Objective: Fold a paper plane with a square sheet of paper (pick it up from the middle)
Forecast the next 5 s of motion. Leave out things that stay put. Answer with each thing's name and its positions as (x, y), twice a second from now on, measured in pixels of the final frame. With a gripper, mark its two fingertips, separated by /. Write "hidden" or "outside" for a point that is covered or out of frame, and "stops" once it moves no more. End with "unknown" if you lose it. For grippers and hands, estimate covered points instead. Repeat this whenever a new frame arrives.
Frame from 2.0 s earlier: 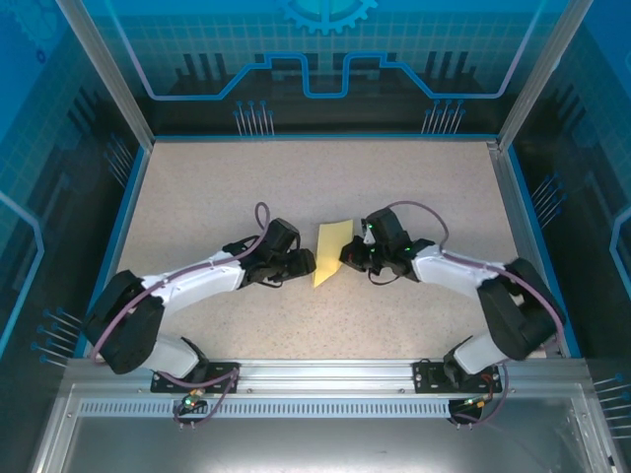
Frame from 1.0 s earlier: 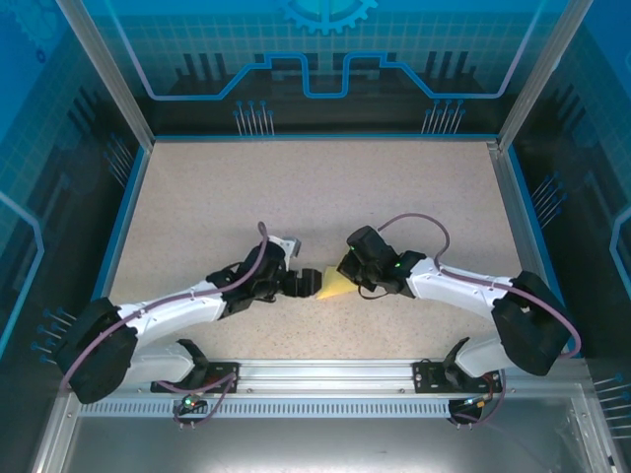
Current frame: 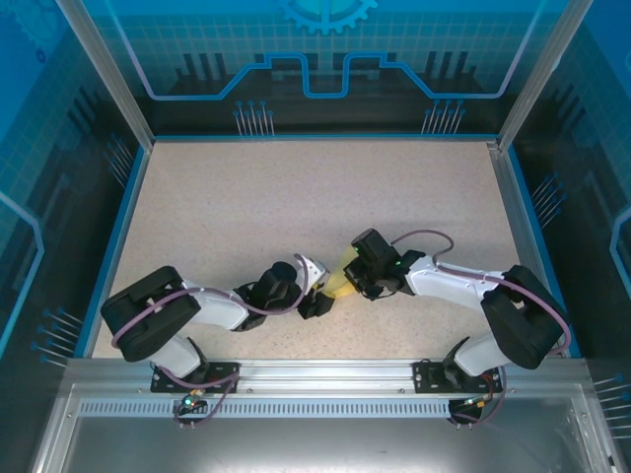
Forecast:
robot's left gripper: (323, 284)/(334, 297) (334, 285)/(339, 293) (336, 289)/(337, 291) (336, 289)/(337, 290) (334, 287)/(335, 287) (333, 288)/(334, 288) (330, 288)/(331, 288) (328, 288)/(331, 287) (328, 283)/(333, 282) (322, 277)/(328, 277) (329, 277)/(332, 277)
robot's right gripper: (350, 279)/(350, 279) (348, 277)/(348, 277) (347, 270)/(354, 280) (352, 268)/(368, 277) (346, 274)/(361, 280) (342, 274)/(355, 279) stops

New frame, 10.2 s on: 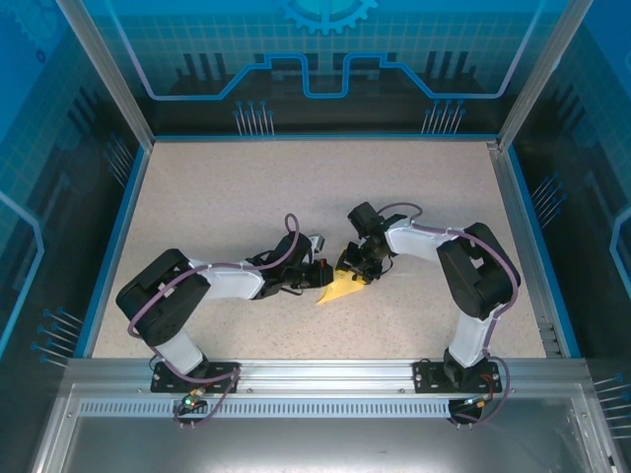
robot's right gripper: (343, 276)/(356, 282) (343, 276)/(356, 283) (343, 276)/(356, 283) (341, 273)/(355, 280) (346, 263)/(352, 265) (338, 272)/(340, 272) (340, 273)/(342, 273) (349, 265)/(351, 265) (368, 241)/(369, 242) (363, 231)/(365, 232) (343, 270)/(345, 271)

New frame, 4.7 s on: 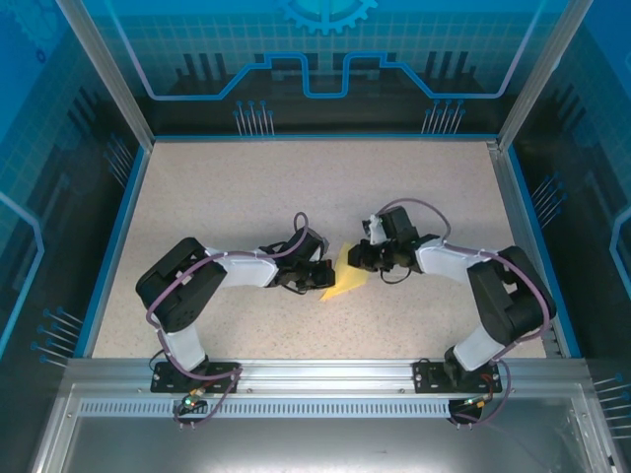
robot's left gripper: (332, 282)/(333, 282) (332, 282)/(332, 282) (334, 279)/(337, 279) (334, 285)/(337, 285) (329, 288)/(332, 288) (325, 287)/(329, 286) (330, 294)/(334, 294) (326, 294)/(331, 294) (325, 294)/(329, 294) (321, 295)/(324, 295) (313, 301)/(316, 300)

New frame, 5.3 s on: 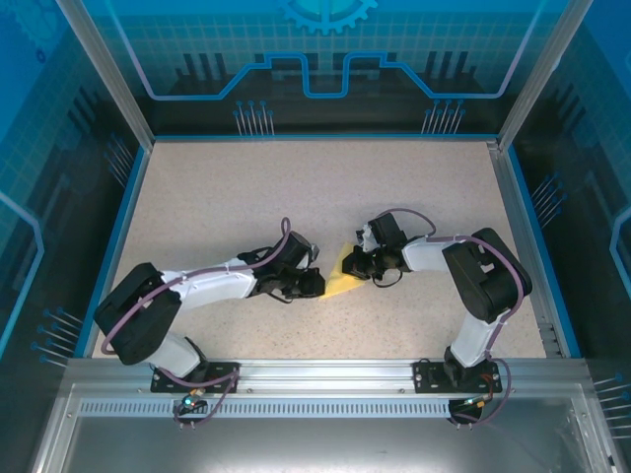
robot's right gripper: (342, 272)/(343, 272) (342, 272)/(343, 272) (342, 272)/(343, 272) (342, 261)/(344, 261) (330, 283)/(331, 284) (329, 286)/(329, 286) (328, 285)/(328, 286) (328, 285)/(328, 285) (331, 271)/(332, 271) (333, 278)/(334, 278) (333, 278)/(333, 279)

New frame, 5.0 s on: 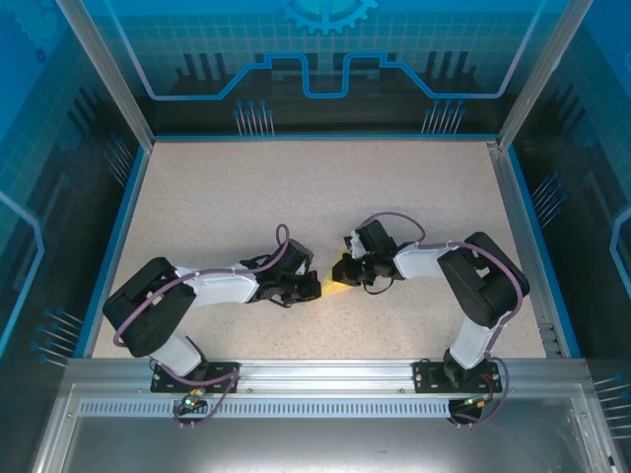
robot's left gripper: (318, 293)/(318, 293) (322, 292)/(323, 292) (322, 292)/(323, 292) (322, 292)/(322, 292) (321, 293)/(322, 292) (320, 293)/(321, 293) (320, 294)/(321, 293) (320, 294)/(320, 294) (317, 297)/(317, 296) (313, 300)/(314, 300) (308, 305)/(308, 305)
robot's right gripper: (333, 278)/(333, 279) (333, 278)/(333, 279) (329, 276)/(330, 276) (328, 283)/(329, 284) (334, 273)/(334, 273) (358, 256)/(358, 256) (367, 235)/(368, 235) (335, 274)/(336, 274) stops

